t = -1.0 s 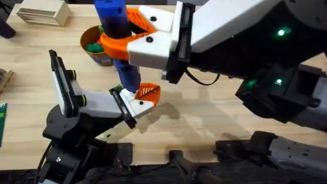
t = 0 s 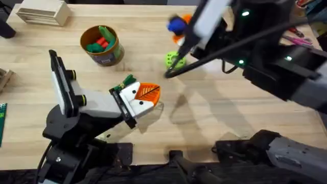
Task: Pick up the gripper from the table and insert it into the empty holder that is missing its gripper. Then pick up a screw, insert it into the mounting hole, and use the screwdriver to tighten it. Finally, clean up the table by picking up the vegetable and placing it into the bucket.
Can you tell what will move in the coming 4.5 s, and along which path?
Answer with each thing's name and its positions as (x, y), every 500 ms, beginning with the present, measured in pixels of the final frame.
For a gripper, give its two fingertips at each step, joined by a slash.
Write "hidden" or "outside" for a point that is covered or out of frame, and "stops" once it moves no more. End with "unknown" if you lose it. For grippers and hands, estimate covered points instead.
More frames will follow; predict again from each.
green toy vegetable bundle: (124, 84) (124, 84) hidden (124, 84) (124, 84) hidden (125, 85) (119, 85) (104, 24) (107, 39)
left gripper: (159, 85)/(160, 87) (159, 85)/(160, 87) (154, 79)/(165, 94) (131, 64)/(155, 83) (118, 65)/(143, 79) (117, 75)/(138, 89) (120, 81)/(132, 89) (117, 82)/(123, 86) (102, 22)/(108, 25) (103, 36)/(109, 37)
right gripper: (173, 39)/(177, 25) (193, 56)/(194, 45) (193, 54)/(193, 48) (185, 45)/(186, 42) (182, 44)/(183, 42) stops

